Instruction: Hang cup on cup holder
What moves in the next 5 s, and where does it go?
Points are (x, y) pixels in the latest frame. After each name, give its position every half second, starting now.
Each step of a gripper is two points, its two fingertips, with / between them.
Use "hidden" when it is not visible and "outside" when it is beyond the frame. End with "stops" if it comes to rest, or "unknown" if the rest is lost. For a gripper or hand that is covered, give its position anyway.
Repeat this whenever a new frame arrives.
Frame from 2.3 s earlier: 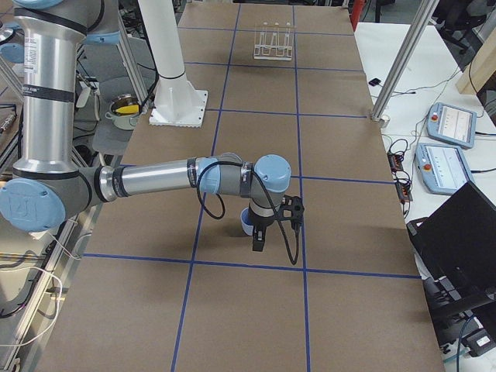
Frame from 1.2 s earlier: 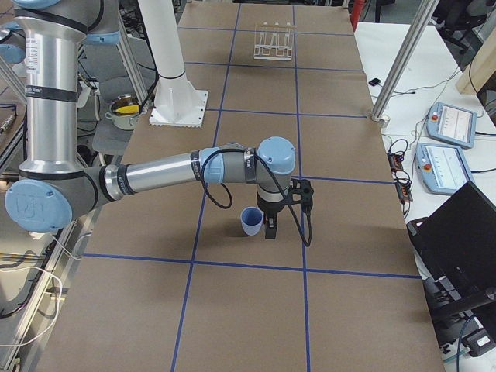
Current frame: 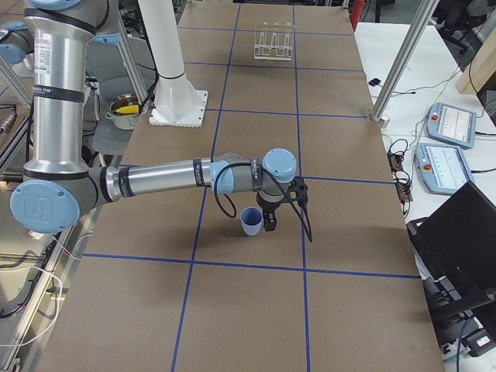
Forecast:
robot's left gripper: outside outside outside outside outside outside outside outside outside outside (301, 13)/(304, 10)
robot's right gripper: (263, 201)/(267, 225) (259, 216)/(262, 240) (256, 216)/(260, 240) (252, 215)/(257, 238) (254, 216)/(259, 238) (254, 220)/(258, 237) (254, 228)/(254, 230) (254, 205)/(255, 206) (273, 159)/(274, 161) (290, 122)/(290, 123) (297, 94)/(297, 95)

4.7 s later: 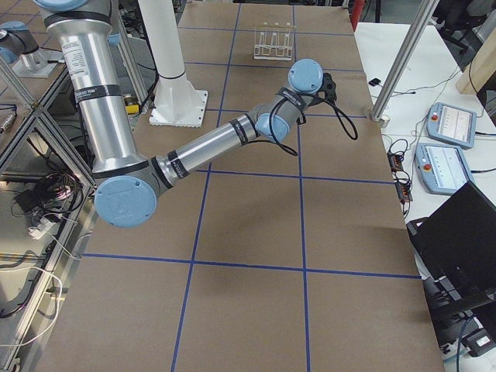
light blue cup: hidden hidden hidden (270, 47) (261, 42) (255, 38) stops
robot's left gripper: (301, 4)/(304, 3) (299, 20)/(303, 16) (288, 41)/(293, 32) (276, 43)/(284, 27) (266, 41)/(277, 21) (264, 39)/(275, 18) (260, 41)/(272, 21) (257, 41)/(269, 21) (255, 41)/(269, 21) stops
robot's right gripper: (294, 110)/(294, 112) (295, 85)/(295, 87) (283, 70)/(283, 71) (271, 58)/(271, 60) (260, 50)/(260, 51) (255, 47)/(255, 49) stops

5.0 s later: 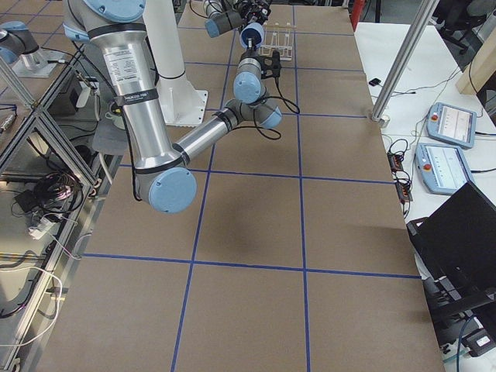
light blue cup: (252, 36) (253, 34) (252, 32) (251, 30) (265, 35) (279, 35) (293, 33) (297, 29) (294, 25) stops
robot's left gripper: (252, 40)/(266, 21) (253, 40)/(264, 24) (249, 38)/(259, 23) (250, 36)/(260, 21) (264, 35)/(272, 20) (280, 35)/(284, 25) (296, 27)/(298, 24) (302, 17)/(303, 20) (299, 13)/(298, 20) (294, 14)/(292, 21) (296, 16)/(293, 22)
robot's right gripper: (253, 46)/(253, 47) (253, 45)/(253, 46) (253, 41)/(254, 51) (250, 46)/(253, 69) (269, 70)/(272, 94) (308, 106)/(316, 131) (342, 139)/(353, 163) (344, 174)/(356, 197) (328, 190)/(338, 213) (313, 176)/(321, 197) (308, 169)/(316, 191)

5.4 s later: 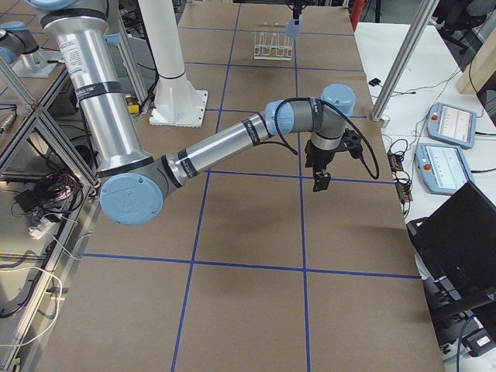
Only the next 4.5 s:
light blue cup: (293, 27) (292, 30) (292, 34) (291, 38) (289, 42) stops
robot's left gripper: (299, 18)/(296, 25) (300, 21)/(297, 28) (300, 26)/(298, 33) (297, 29)/(295, 35) (298, 26)/(295, 34) (303, 10)/(300, 18) outside outside outside outside/(288, 0)
robot's right gripper: (308, 168)/(316, 190) (307, 168)/(315, 190) (307, 168)/(314, 190) (307, 167)/(314, 189) (306, 167)/(314, 189) (306, 169)/(314, 192) (298, 190)/(306, 213) (292, 206)/(296, 231) (284, 215)/(286, 241) (282, 217)/(283, 244)

